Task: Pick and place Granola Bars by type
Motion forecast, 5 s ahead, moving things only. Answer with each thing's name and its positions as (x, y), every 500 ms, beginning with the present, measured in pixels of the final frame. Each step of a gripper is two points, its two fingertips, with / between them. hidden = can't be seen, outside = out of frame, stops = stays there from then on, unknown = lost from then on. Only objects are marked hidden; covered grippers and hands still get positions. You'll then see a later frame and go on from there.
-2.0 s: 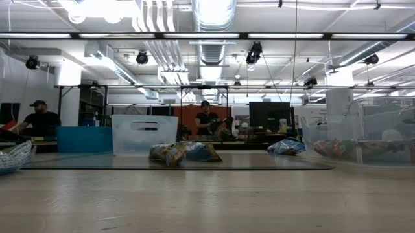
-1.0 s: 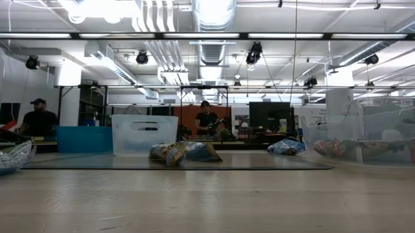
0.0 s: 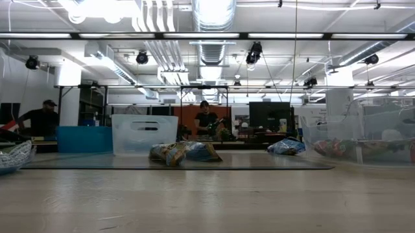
orange granola bar: hidden hidden hidden hidden hidden hidden hidden (162, 42) (147, 100) (143, 119) (143, 131)
robot's left gripper: outside outside outside outside outside outside outside (174, 44)/(174, 43) (159, 102)/(159, 102) (157, 119)/(157, 119) (158, 138)/(158, 138)

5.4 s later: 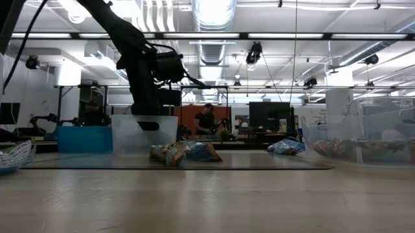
robot's left gripper: (158, 146)/(158, 146) (158, 134)/(158, 135) (164, 97)/(164, 96) (170, 37)/(173, 30) (160, 9)/outside outside (149, 19)/(151, 4) (155, 22)/(155, 4) (153, 27)/(151, 11) (144, 50)/(141, 35) (152, 39)/(150, 23)
robot's right gripper: outside outside outside outside outside (226, 22)/(237, 30) (245, 14)/(254, 21) outside/(275, 9) (279, 28)/(287, 36) (286, 62)/(295, 65) (280, 97)/(291, 97)

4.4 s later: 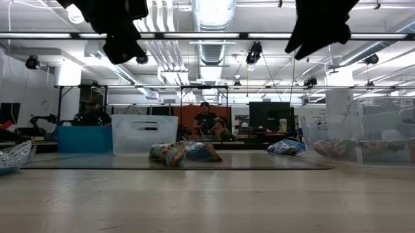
blue granola bar: (286, 148) (286, 148) (286, 148) (286, 148) (284, 145) (280, 140) (273, 126) (245, 58) hidden hidden hidden
robot's left gripper: (142, 50)/(139, 35) (150, 43)/(148, 27) (160, 20)/(156, 3) (160, 17)/(157, 0) (160, 17)/outside (159, 17)/outside (157, 6)/outside outside outside outside outside
robot's right gripper: (288, 53)/(296, 59) (282, 90)/(293, 90) (281, 123)/(293, 122) (281, 141)/(292, 138) (283, 148)/(295, 146) (286, 148)/(288, 148) (279, 131)/(279, 131) (245, 55)/(245, 55) outside outside outside

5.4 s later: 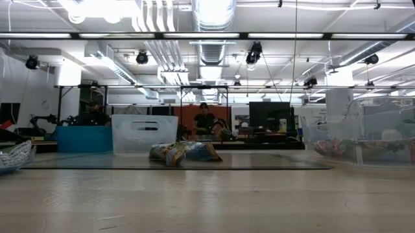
blue granola bar: hidden hidden hidden (145, 25) (122, 64) (119, 84) (114, 95) (102, 107) (87, 121) (83, 135) hidden
robot's left gripper: outside outside outside (147, 22)/(147, 22) (125, 61)/(125, 62) (124, 86)/(124, 86) (123, 97)/(122, 97) (111, 105)/(110, 105) (94, 118)/(93, 118) (93, 128)/(92, 129) (102, 118)/(99, 120)

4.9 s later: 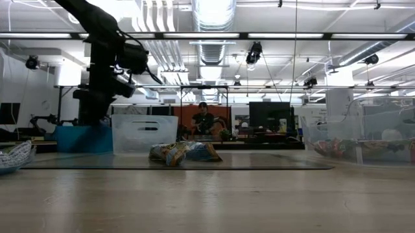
robot's left gripper: (101, 122)/(97, 124) (120, 84)/(121, 84) outside outside outside outside outside outside outside outside outside
robot's right gripper: outside outside outside outside/(384, 0) outside outside outside outside outside outside outside

